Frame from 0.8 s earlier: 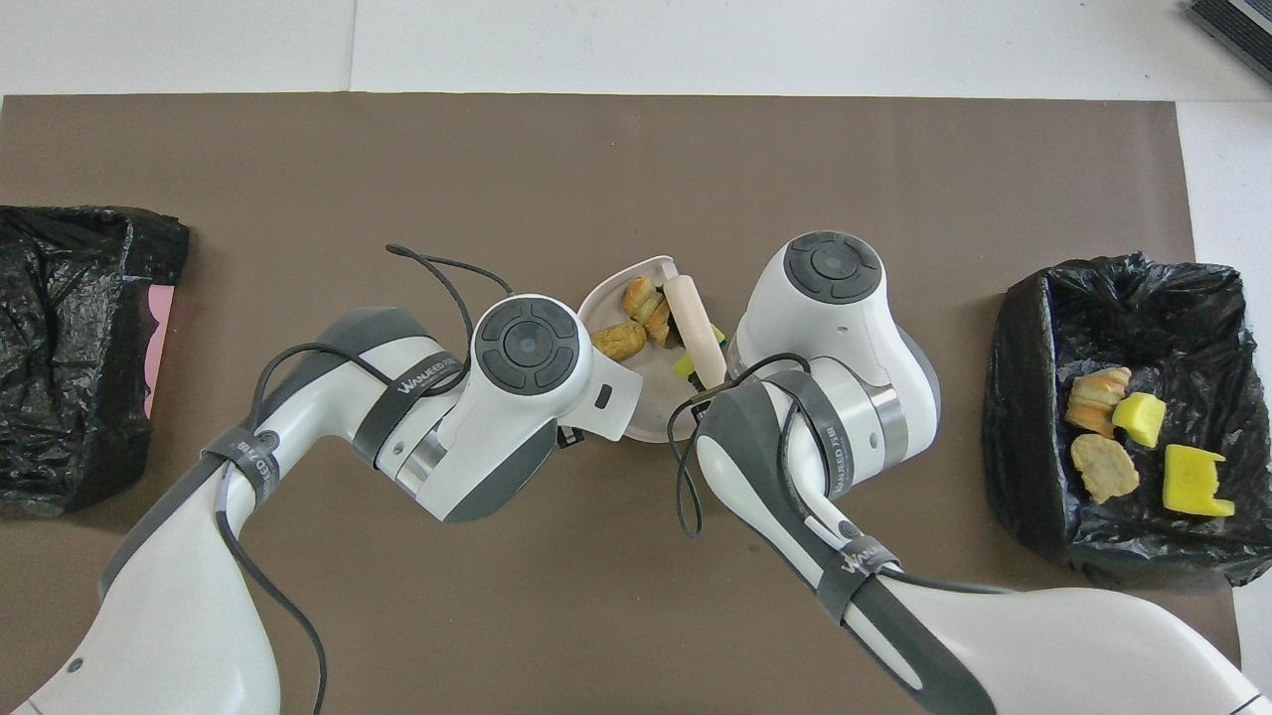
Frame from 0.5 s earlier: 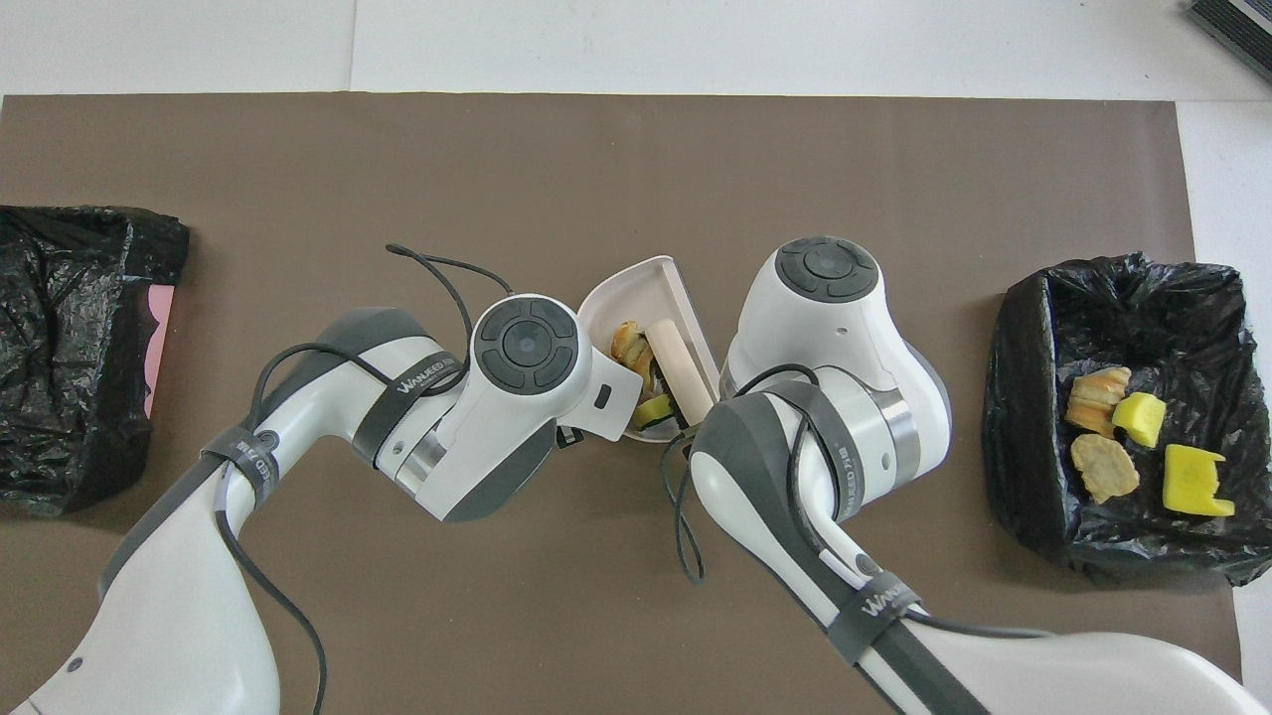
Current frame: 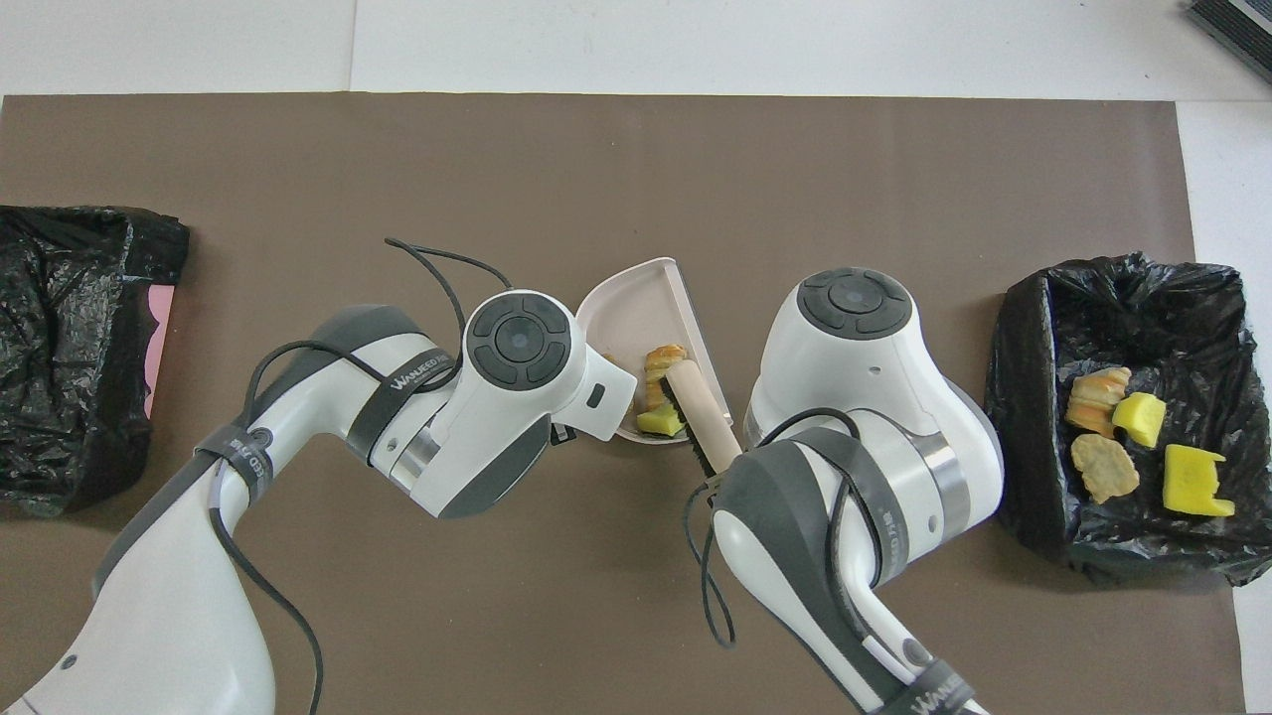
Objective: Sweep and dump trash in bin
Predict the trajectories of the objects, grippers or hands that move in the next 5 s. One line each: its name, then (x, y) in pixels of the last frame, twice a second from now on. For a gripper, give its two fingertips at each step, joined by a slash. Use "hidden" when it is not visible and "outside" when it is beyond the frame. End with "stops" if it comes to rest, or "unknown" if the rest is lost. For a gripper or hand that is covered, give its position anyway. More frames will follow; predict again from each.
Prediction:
beige dustpan: (620, 360) (588, 356) (473, 347) (263, 342) (32, 360) hidden hidden hidden (4, 348) (144, 301) (365, 279)
beige hand brush: (729, 475) (752, 465) (715, 493) (630, 549) (578, 582) (556, 594) hidden (556, 598) stops
striped croissant piece: (662, 373) (625, 370) (513, 367) (303, 370) (62, 389) hidden hidden (32, 407) (26, 409) (26, 409) hidden
brown bread nugget: hidden (566, 375) (447, 365) (231, 371) (0, 407) hidden hidden hidden hidden hidden hidden
yellow-green sponge piece: (662, 417) (623, 413) (507, 414) (297, 424) (60, 449) hidden hidden (28, 467) stops
robot's left gripper: (552, 398)/(544, 375) (511, 379)/(507, 355) (379, 355)/(378, 328) (129, 370)/(129, 340) outside outside outside outside outside (45, 371)/(23, 347) (326, 354)/(299, 342)
robot's right gripper: (772, 514)/(752, 524) (783, 507)/(762, 514) (745, 539)/(721, 542) (647, 600)/(624, 602) (597, 624)/(575, 626) (588, 619)/(533, 621) (605, 578)/(522, 576) (697, 489)/(606, 496) (835, 382)/(739, 404) (1002, 299)/(903, 331) (1146, 279)/(1041, 295)

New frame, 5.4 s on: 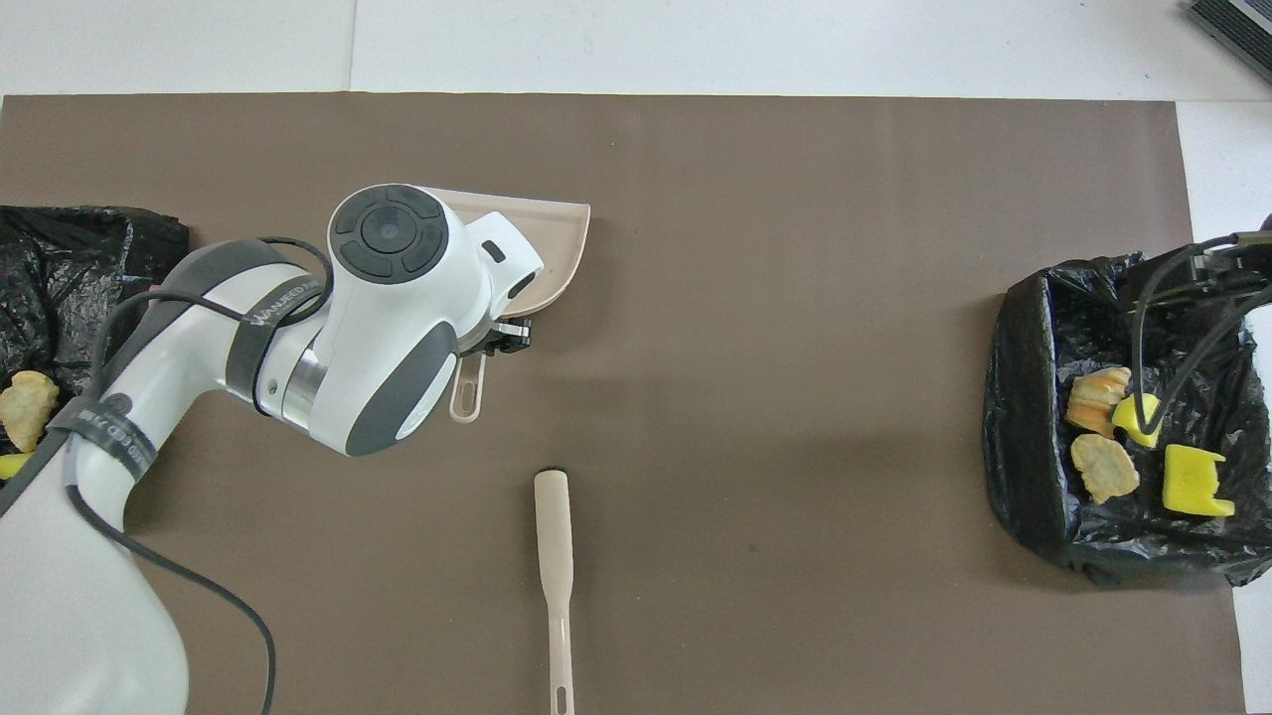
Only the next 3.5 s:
beige dustpan: (493, 274) (541, 265) (565, 265) stops
robot's left gripper: (487, 345)/(461, 343) (565, 329)/(540, 330) (577, 326)/(553, 327) (584, 331)/(534, 332) (536, 311)/(453, 314) (346, 324)/(241, 319) (172, 348)/(45, 340) (149, 347)/(22, 341)
robot's right gripper: (1237, 295)/(1129, 297) (1191, 333)/(1080, 329) (1207, 337)/(1098, 329) stops

